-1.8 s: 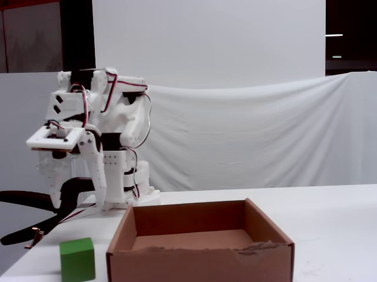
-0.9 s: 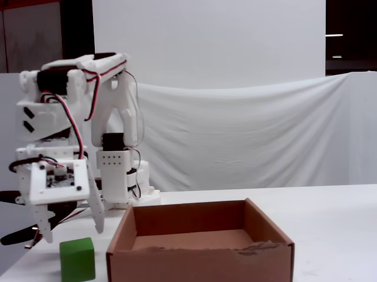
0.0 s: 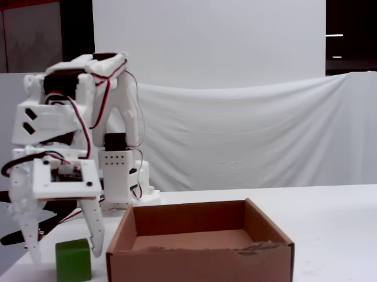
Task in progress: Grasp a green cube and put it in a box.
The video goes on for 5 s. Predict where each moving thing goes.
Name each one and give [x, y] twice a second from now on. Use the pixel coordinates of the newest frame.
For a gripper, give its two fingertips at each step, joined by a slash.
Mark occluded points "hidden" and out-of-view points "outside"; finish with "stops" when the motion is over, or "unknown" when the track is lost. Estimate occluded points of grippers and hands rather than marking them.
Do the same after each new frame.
green cube: [74, 261] [74, 261] [73, 261] [74, 258] [84, 234] [118, 197] [165, 208] [169, 218] [171, 228] [171, 232] [171, 232]
white robot gripper: [37, 263]/[97, 257] [45, 273]/[103, 263] [49, 274]/[98, 266] [53, 270]/[94, 264] [65, 245]/[104, 239] [102, 205]/[137, 201] [154, 217]/[183, 208] [160, 228]/[186, 217] [163, 238]/[189, 226] [151, 229]/[181, 219] [116, 206]/[150, 203]

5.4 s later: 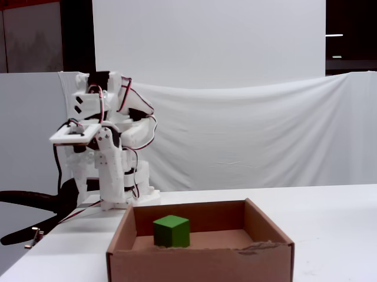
white robot gripper: [82, 206]/[112, 207] [78, 216]/[105, 216] stops

